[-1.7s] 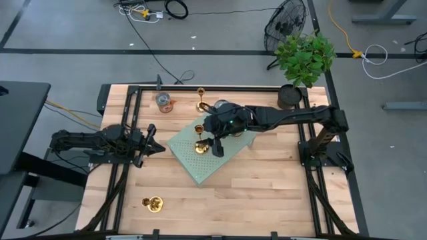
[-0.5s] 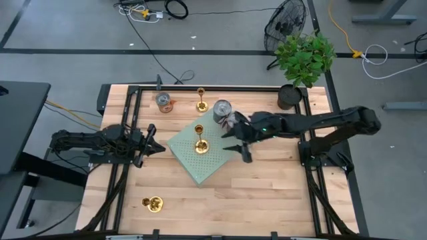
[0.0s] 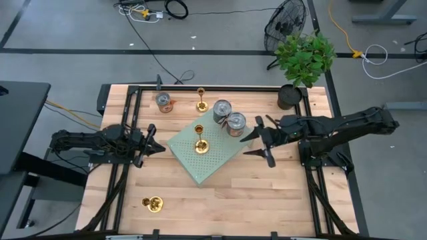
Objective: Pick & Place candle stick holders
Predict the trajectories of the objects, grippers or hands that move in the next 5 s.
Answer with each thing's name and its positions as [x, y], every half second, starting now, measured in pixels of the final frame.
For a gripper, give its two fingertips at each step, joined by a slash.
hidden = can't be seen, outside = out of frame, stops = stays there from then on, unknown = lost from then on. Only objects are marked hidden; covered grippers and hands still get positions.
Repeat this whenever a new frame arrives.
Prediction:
robot's right gripper: [244, 153]/[241, 142] [248, 146]/[247, 136] [253, 148]/[252, 138] [255, 142]/[255, 138] [258, 141]/[257, 140] [259, 141]/[259, 141] [261, 141]/[261, 141] [262, 141]/[262, 141] [263, 144]/[263, 143] [265, 143]/[265, 143] [267, 142]/[267, 142]

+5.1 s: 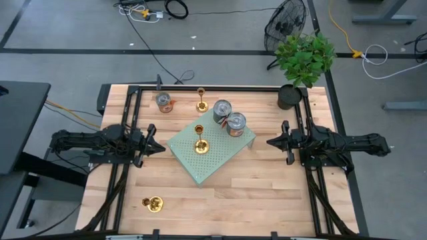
robot's left gripper: [165, 149]/[165, 150] [165, 149]/[165, 150] [165, 149]/[165, 150] [165, 149]/[165, 150] [165, 149]/[165, 150] [165, 149]/[165, 150] [167, 141]/[167, 142] [165, 138]/[165, 139] [164, 140]/[164, 141] [160, 137]/[160, 138] [155, 133]/[155, 134]

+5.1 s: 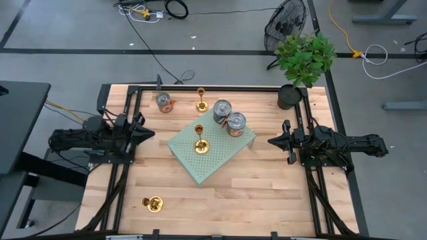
robot's left gripper: [154, 133]/[154, 134] [154, 128]/[153, 129] [157, 125]/[157, 126] [158, 116]/[157, 118] [158, 111]/[158, 112] [158, 110]/[157, 111] [158, 108]/[158, 110] [158, 106]/[159, 107] [159, 106]/[159, 108] [160, 98]/[160, 99] [166, 94]/[167, 96]

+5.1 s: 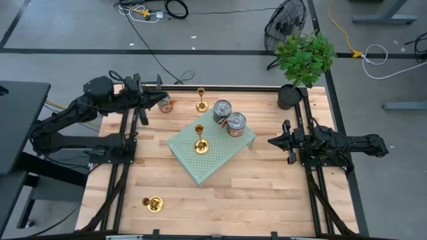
robot's left gripper: [167, 93]/[167, 94] [162, 78]/[162, 79] [154, 69]/[155, 70] [153, 70]/[154, 71] [152, 75]/[156, 79] [150, 76]/[157, 85] [147, 74]/[158, 85] [148, 77]/[159, 89] [149, 85]/[160, 97] [152, 94]/[161, 105] [155, 96]/[164, 107]

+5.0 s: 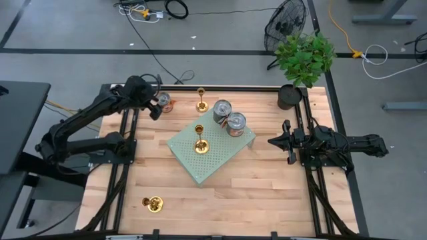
robot's left gripper: [155, 96]/[164, 107] [159, 96]/[169, 106] [160, 94]/[170, 103] [157, 93]/[167, 102] [155, 93]/[167, 103] [151, 92]/[163, 101] [151, 92]/[163, 101] [153, 89]/[165, 98] stops

